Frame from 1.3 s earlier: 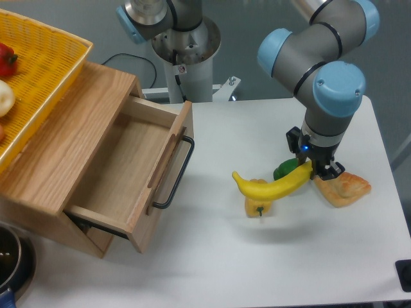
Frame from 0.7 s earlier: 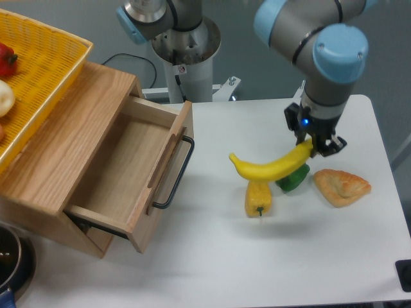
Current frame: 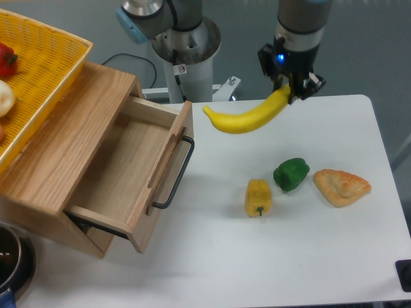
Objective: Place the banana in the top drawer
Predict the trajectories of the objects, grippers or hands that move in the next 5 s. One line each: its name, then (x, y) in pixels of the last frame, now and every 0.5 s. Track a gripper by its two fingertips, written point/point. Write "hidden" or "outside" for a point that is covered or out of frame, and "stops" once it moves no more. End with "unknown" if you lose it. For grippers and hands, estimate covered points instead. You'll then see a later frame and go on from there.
yellow banana: (249, 117) (225, 116) (202, 115) (185, 118) (169, 122) (163, 125) (160, 132) (150, 141) (139, 151) (135, 155) (133, 157)
gripper: (283, 98)/(279, 95) (273, 82)/(268, 80) (247, 85)/(241, 82) (221, 93)/(216, 91) (205, 89)/(199, 88) (194, 90)/(188, 89) (189, 101)/(184, 101) (170, 109)/(165, 109) (161, 122)/(156, 122) (157, 128)/(152, 128) (156, 131)/(148, 130)

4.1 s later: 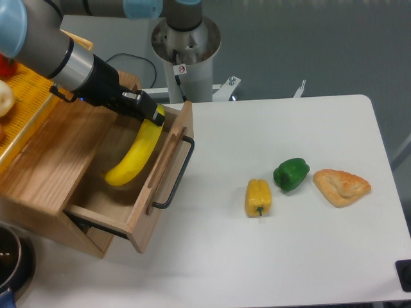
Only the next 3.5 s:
yellow banana: (137, 153) (135, 155) (133, 157) (129, 159) (119, 170) (116, 173) stops
gripper: (160, 125)/(156, 124) (156, 129)/(151, 129) (156, 132)/(146, 130) (158, 132)/(142, 130) (159, 130)/(141, 128) (155, 129)/(129, 126) (187, 121)/(154, 116) (220, 139)/(178, 132)

